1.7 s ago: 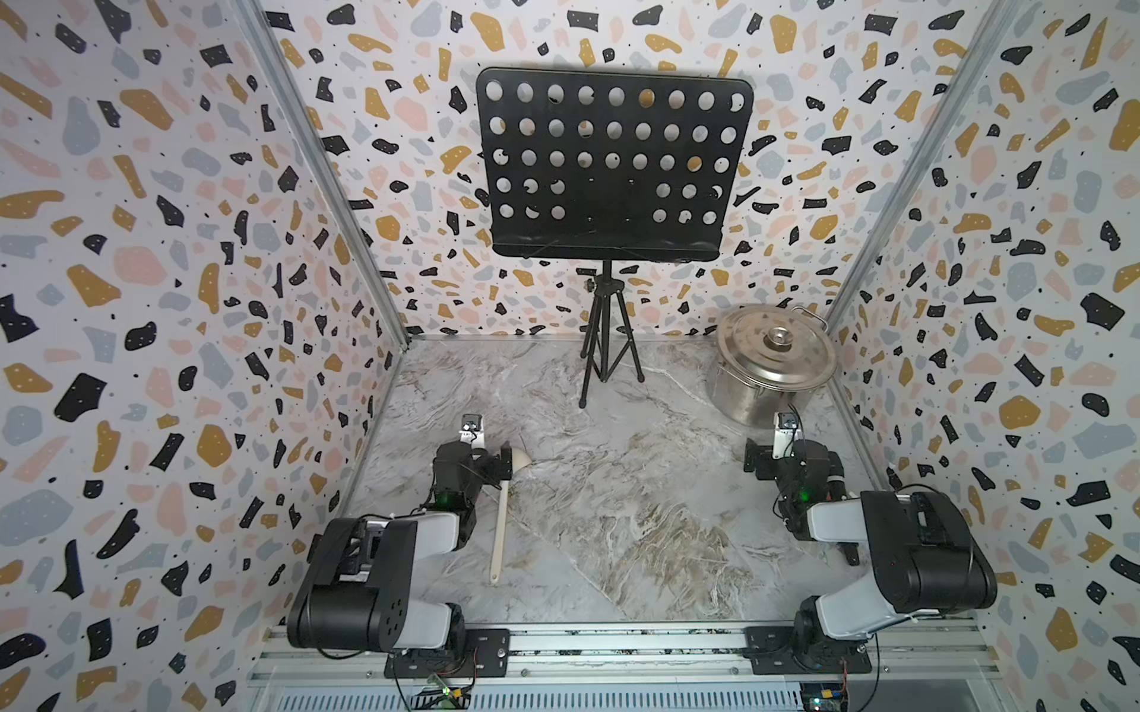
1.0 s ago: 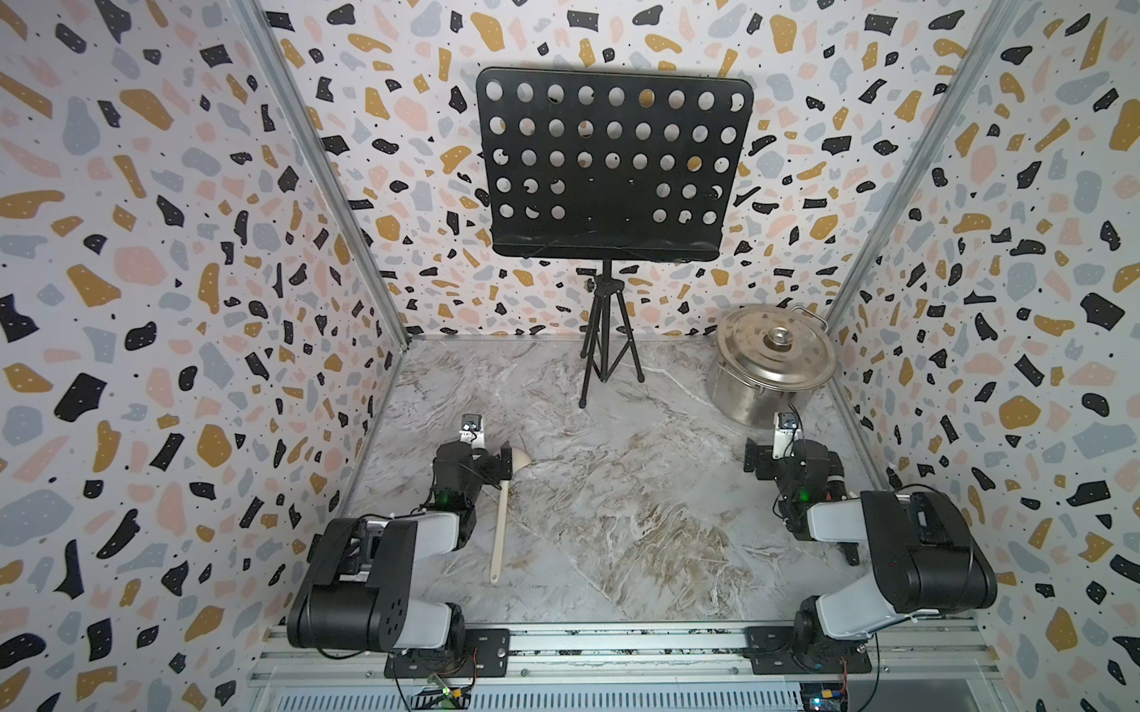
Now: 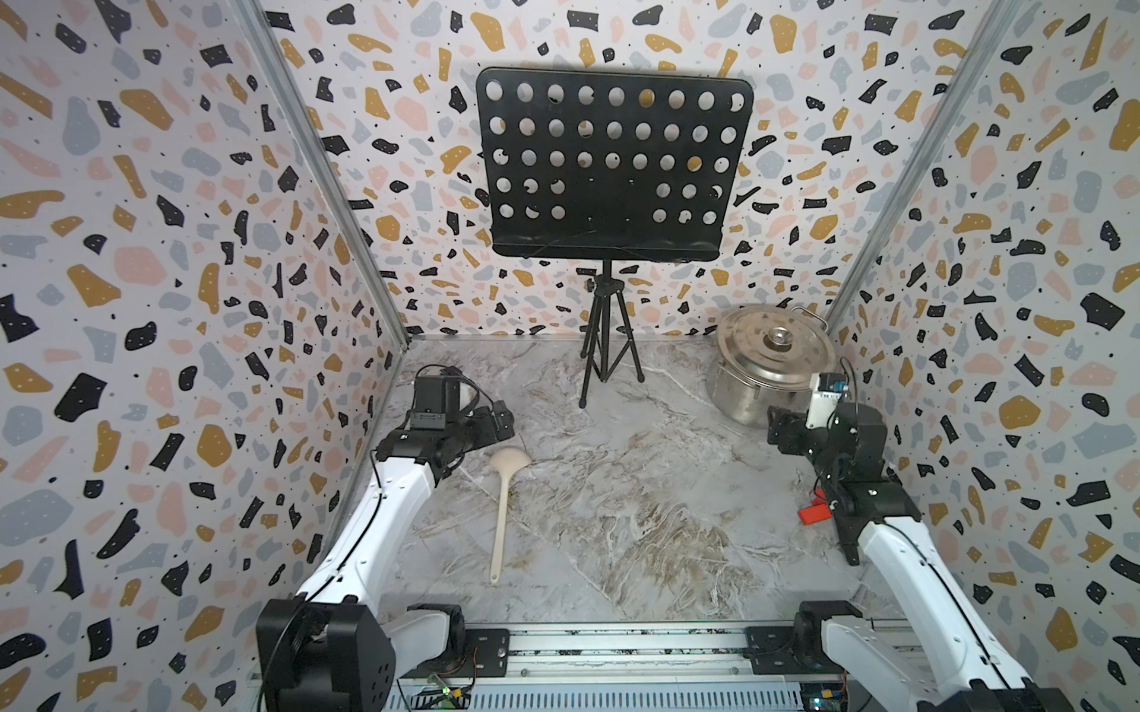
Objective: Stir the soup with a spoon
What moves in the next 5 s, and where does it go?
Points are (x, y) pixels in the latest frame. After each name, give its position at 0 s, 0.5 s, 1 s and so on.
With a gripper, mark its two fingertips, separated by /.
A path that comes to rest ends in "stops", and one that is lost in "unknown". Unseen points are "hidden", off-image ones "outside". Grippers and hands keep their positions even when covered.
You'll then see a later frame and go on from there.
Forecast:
steel pot: (768, 367) (768, 367) (768, 367) (768, 367) (768, 367) (762, 375) (706, 433) (650, 465) (630, 475) stops
steel pot lid: (777, 345) (777, 345) (777, 345) (777, 345) (777, 345) (771, 352) (714, 416) (652, 455) (630, 469) stops
left gripper: (508, 408)/(515, 431) (546, 447)/(548, 477) (554, 460)/(554, 492) (543, 456)/(543, 488) (540, 452)/(540, 484) (529, 459)/(529, 487) (513, 471)/(513, 502) (501, 478)/(501, 510) (501, 483)/(501, 515) (509, 484)/(509, 515) (518, 484)/(518, 513)
right gripper: (769, 411)/(768, 441) (739, 376)/(738, 397) (725, 363)/(725, 380) (723, 365)/(723, 383) (721, 368)/(723, 384) (721, 373)/(724, 387) (675, 451)/(683, 464) (628, 519)/(636, 530) (606, 543)/(616, 556) (609, 511)/(621, 525) (618, 457)/(632, 472)

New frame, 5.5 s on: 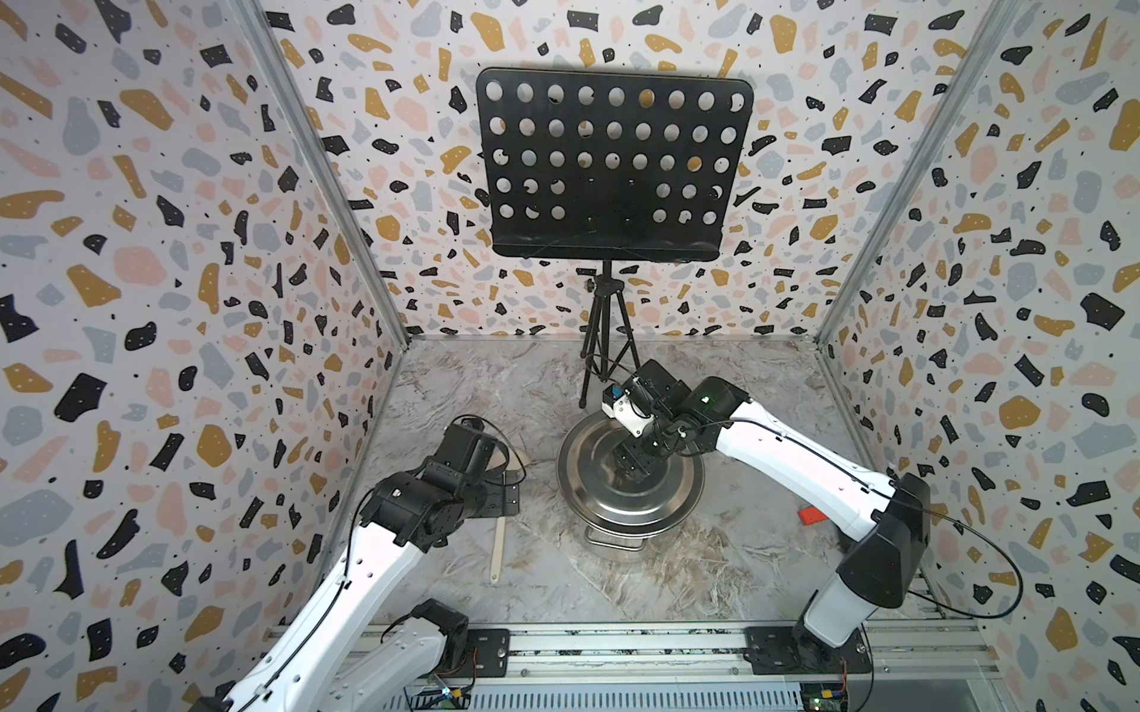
steel pot lid: (631, 470) (625, 443) (620, 417) (686, 414) (752, 411) (745, 404) stops
cream ladle spoon: (506, 504) (506, 504) (506, 504) (506, 504) (506, 504) (506, 504) (506, 504) (506, 504) (497, 486) (482, 456) (483, 433)
left gripper: (520, 484)/(520, 513) (520, 484)/(520, 513) (520, 484)/(520, 513) (520, 484)/(520, 511) (520, 484)/(520, 509) (520, 479)/(520, 506) (531, 475)/(531, 504) (522, 483)/(508, 495) (508, 471)/(490, 477) (490, 446)/(476, 452) (488, 424)/(477, 431)
right gripper: (622, 461)/(634, 472) (618, 432)/(631, 443) (615, 402)/(627, 415) (680, 405)/(693, 413) (746, 408)/(759, 411) (741, 395)/(755, 399) (734, 379)/(750, 393) (739, 370)/(745, 390) (720, 389)/(722, 408) (684, 426)/(688, 442) (649, 455)/(654, 467)

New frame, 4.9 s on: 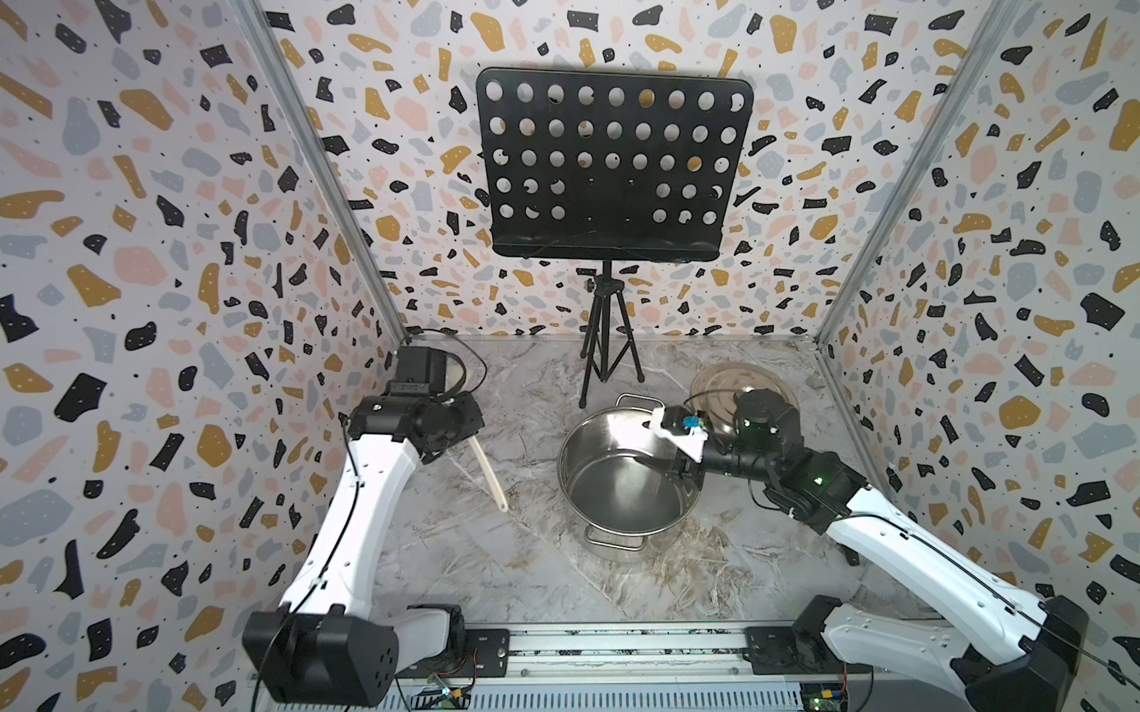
cream ladle spoon: (470, 433) (533, 436) (572, 436) (578, 431) (596, 430) (648, 445) (640, 473) (623, 494) (629, 465) (626, 455) (612, 476)
left gripper: (476, 425)/(465, 433) (536, 417)/(527, 426) (574, 410)/(567, 421) (580, 407)/(574, 418) (572, 408)/(567, 426) (524, 426)/(520, 467) (524, 429)/(522, 470) (524, 431)/(522, 472) stops
right gripper: (655, 456)/(661, 468) (623, 450)/(629, 465) (596, 453)/(602, 469) (577, 469)/(583, 483) (575, 478)/(581, 490) (628, 456)/(632, 467) (623, 448)/(626, 459) (609, 460)/(611, 471) (618, 419)/(620, 430) (615, 405)/(617, 416) (594, 430)/(597, 442)

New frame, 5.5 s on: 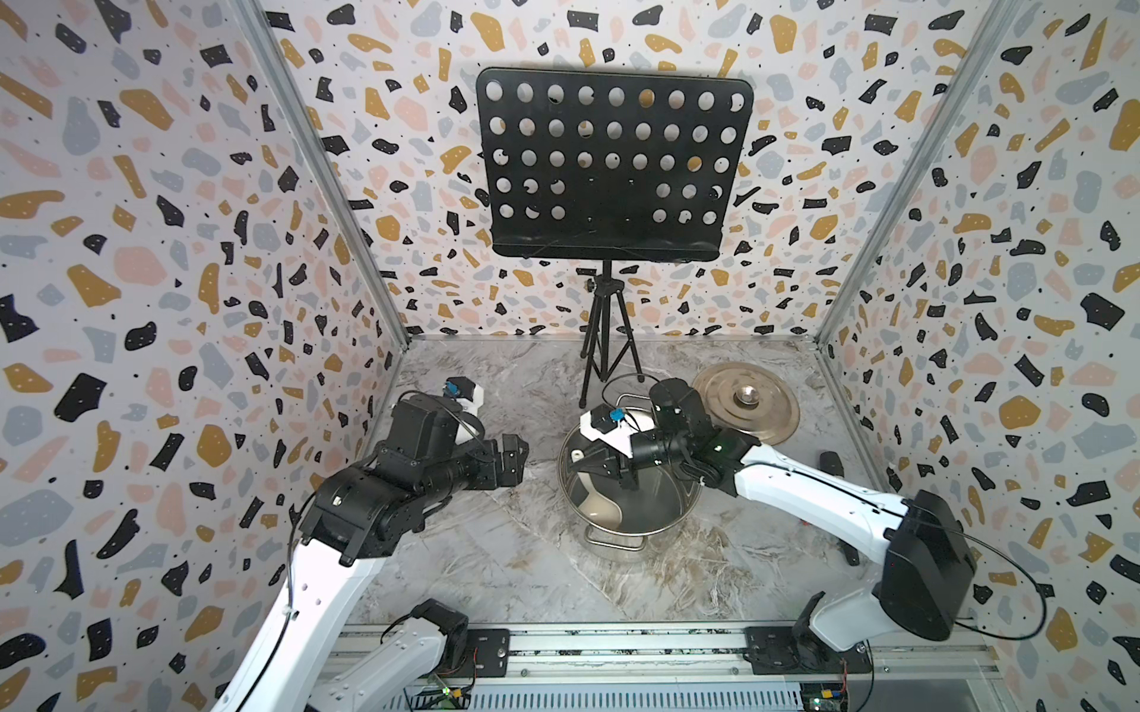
cream ladle spoon: (597, 497) (625, 452) (652, 475) (639, 485) (620, 460) (652, 462) (645, 497) (600, 491) (625, 462) (650, 480) (625, 504)
right gripper: (574, 456)/(577, 468) (617, 402)/(619, 413) (647, 431)/(649, 442) (630, 444)/(632, 455) (606, 415)/(608, 426) (637, 416)/(637, 427) (633, 456)/(633, 469) (580, 450)/(582, 462) (609, 418)/(611, 429) (636, 440)/(637, 450) (603, 477)/(605, 488)

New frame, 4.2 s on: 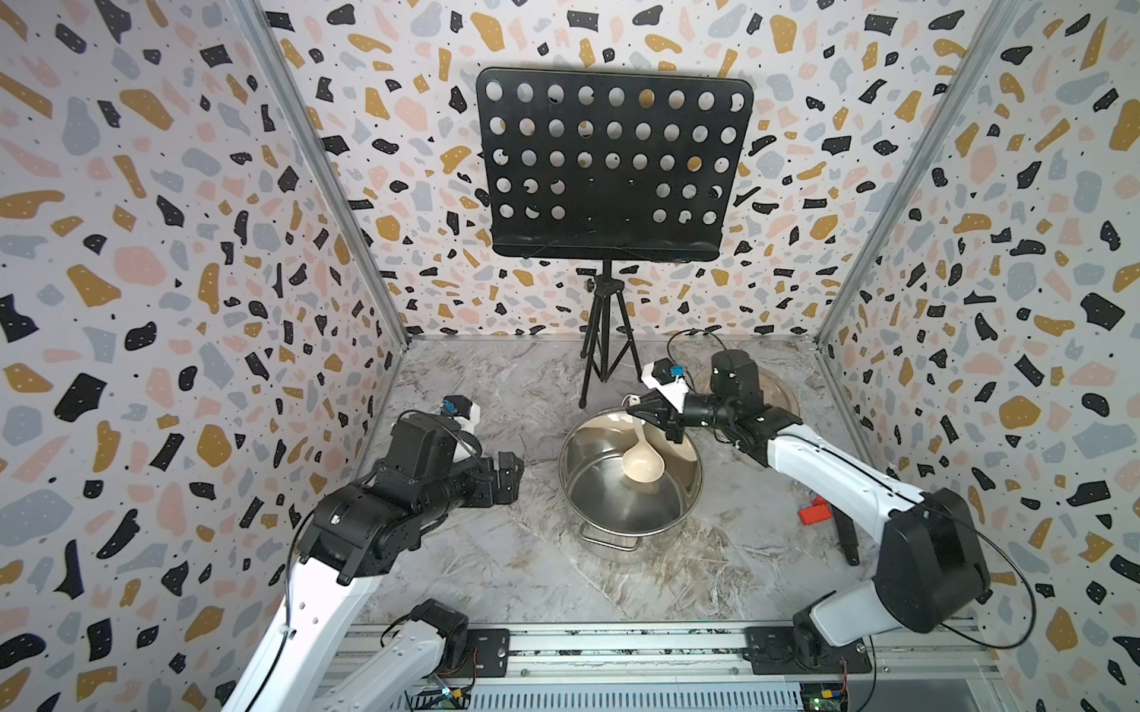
cream ladle spoon: (641, 449) (655, 500) (606, 507) (616, 463) (644, 467) (638, 498) (608, 487) (605, 473) (635, 494) (614, 500) (606, 466)
right gripper: (629, 402)/(631, 413) (641, 465)/(641, 475) (577, 486)/(581, 497) (595, 425)/(597, 436) (631, 422)/(632, 433) (621, 466)/(623, 477) (588, 454)/(590, 465) (588, 432)/(590, 442) (624, 457)/(625, 467) (596, 465)/(599, 477) (586, 426)/(589, 437)

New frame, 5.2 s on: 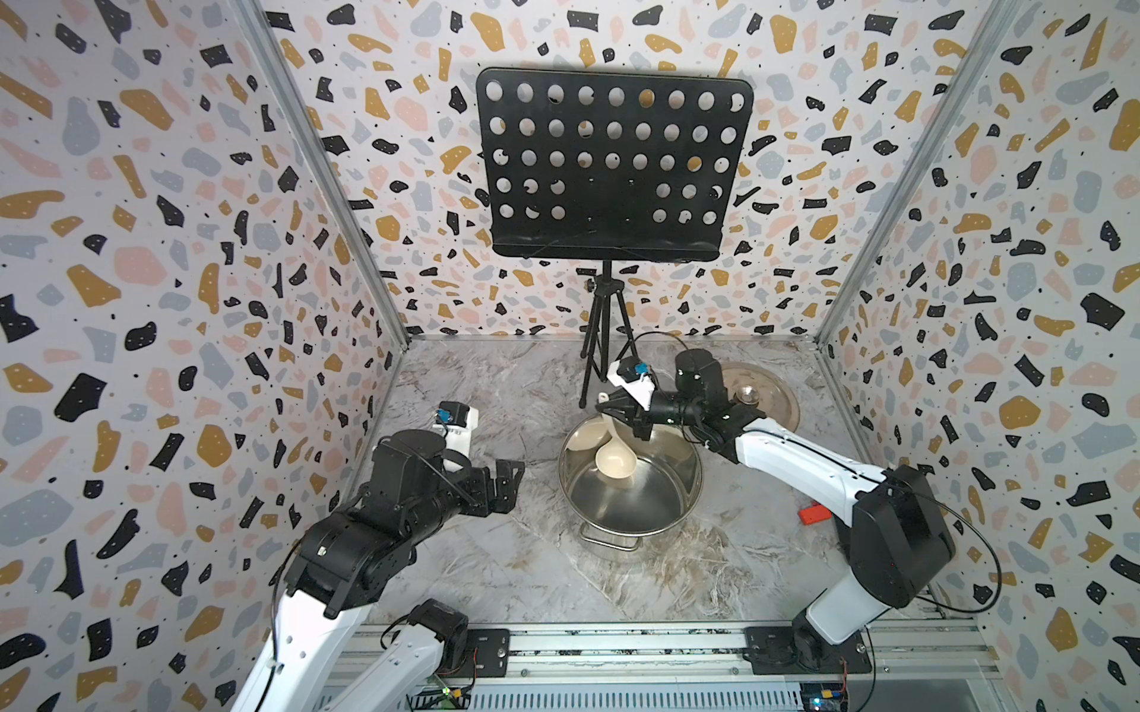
cream ladle spoon: (615, 445) (622, 481) (624, 502) (598, 466) (644, 459) (635, 498) (595, 490) (610, 454) (657, 470) (625, 499) (597, 468)
right gripper: (598, 401)/(600, 411) (603, 451)/(606, 462) (602, 481)/(605, 492) (574, 432)/(576, 442) (627, 413)/(627, 424) (616, 468)/(617, 479) (572, 456)/(575, 467) (591, 412)/(592, 422) (642, 432)/(640, 443) (602, 472)/(605, 482) (574, 434)/(576, 444)

